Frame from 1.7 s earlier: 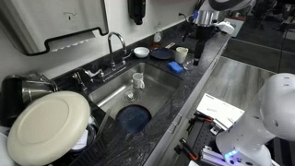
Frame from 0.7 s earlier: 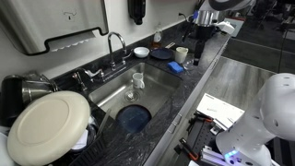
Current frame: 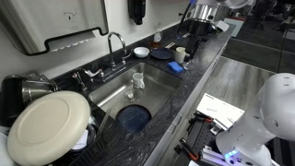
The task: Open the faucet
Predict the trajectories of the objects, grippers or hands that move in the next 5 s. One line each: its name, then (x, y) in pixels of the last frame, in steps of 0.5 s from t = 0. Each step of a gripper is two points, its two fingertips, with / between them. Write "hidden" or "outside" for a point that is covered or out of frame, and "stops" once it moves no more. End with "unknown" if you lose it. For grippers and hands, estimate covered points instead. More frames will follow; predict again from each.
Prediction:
gripper: (190, 58)/(186, 61) (170, 51)/(161, 48) (160, 52)/(146, 47) (159, 52)/(146, 46) (156, 49)/(144, 40) (150, 49)/(140, 39) (150, 48)/(139, 38) (144, 46)/(134, 37) (141, 45)/(132, 37) stops

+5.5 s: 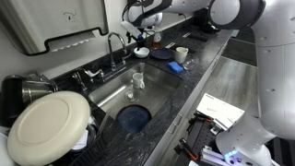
gripper: (138, 50)/(129, 43) (138, 51)/(130, 44) (139, 53)/(132, 48) (136, 51)/(133, 49) stops

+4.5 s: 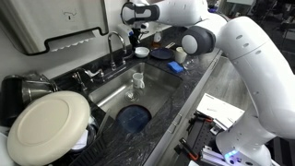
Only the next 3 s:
gripper: (134, 50)/(134, 50) (134, 51)/(134, 50) (134, 51)/(134, 50) (135, 51)/(135, 51) (137, 57)/(137, 56) (142, 66)/(142, 66) (147, 62)/(146, 61)

